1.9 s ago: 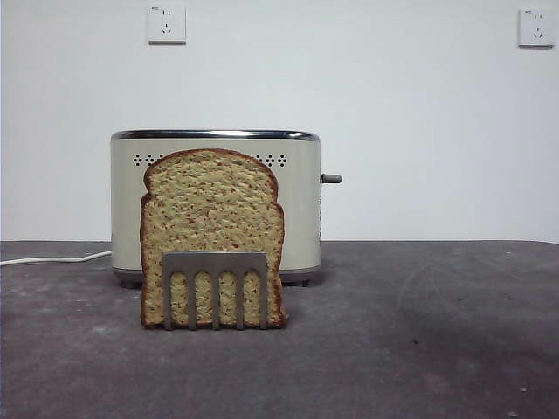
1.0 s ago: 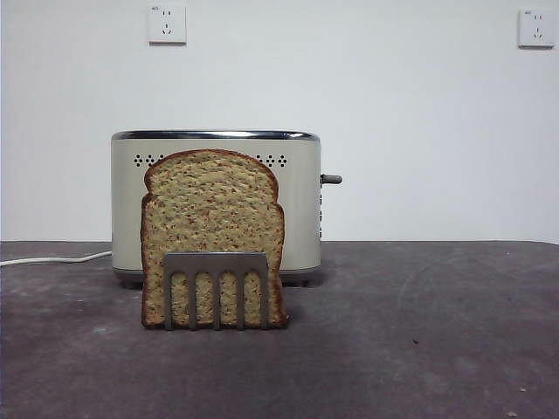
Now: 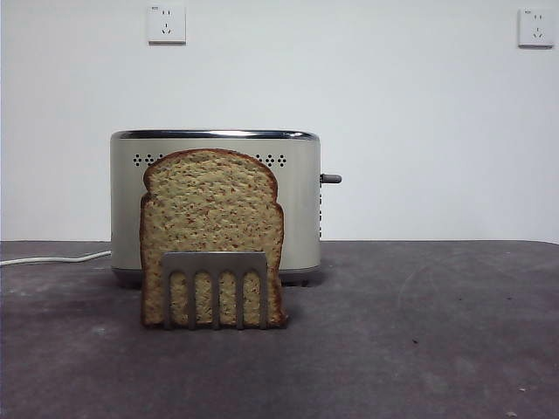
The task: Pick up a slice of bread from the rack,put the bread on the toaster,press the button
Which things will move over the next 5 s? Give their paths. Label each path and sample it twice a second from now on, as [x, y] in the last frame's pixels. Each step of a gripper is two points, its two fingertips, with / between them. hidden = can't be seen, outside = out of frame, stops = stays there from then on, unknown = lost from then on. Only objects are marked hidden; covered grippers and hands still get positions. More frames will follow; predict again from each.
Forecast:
slice of bread: [212, 240] [212, 240] [212, 240] [212, 238] [214, 116] [203, 44] [212, 74] [217, 113] [214, 136] [212, 146] [212, 147]
left gripper: outside [204, 125]/[209, 120] [209, 158]/[212, 152] [213, 175]/[215, 170] [210, 52]/[212, 48] outside [212, 38]/[214, 34] [214, 75]/[216, 72] outside outside outside
right gripper: outside outside outside outside outside outside outside outside [410, 42]/[412, 44] [381, 86]/[383, 89] [339, 142]/[341, 145]

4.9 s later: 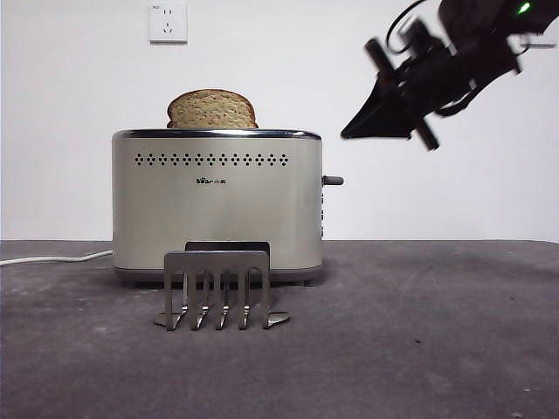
slice of bread: [212, 146] [212, 151] [212, 176] [212, 181] [210, 150] [210, 144] stops
gray toaster lever: [331, 179] [333, 186] [331, 213] [331, 219] [331, 186] [331, 179] stops
right gripper: [341, 134]/[344, 136] [327, 177]/[330, 179] [325, 204]/[327, 206] [324, 209]/[327, 211] [346, 136]/[348, 139] outside outside outside outside outside outside

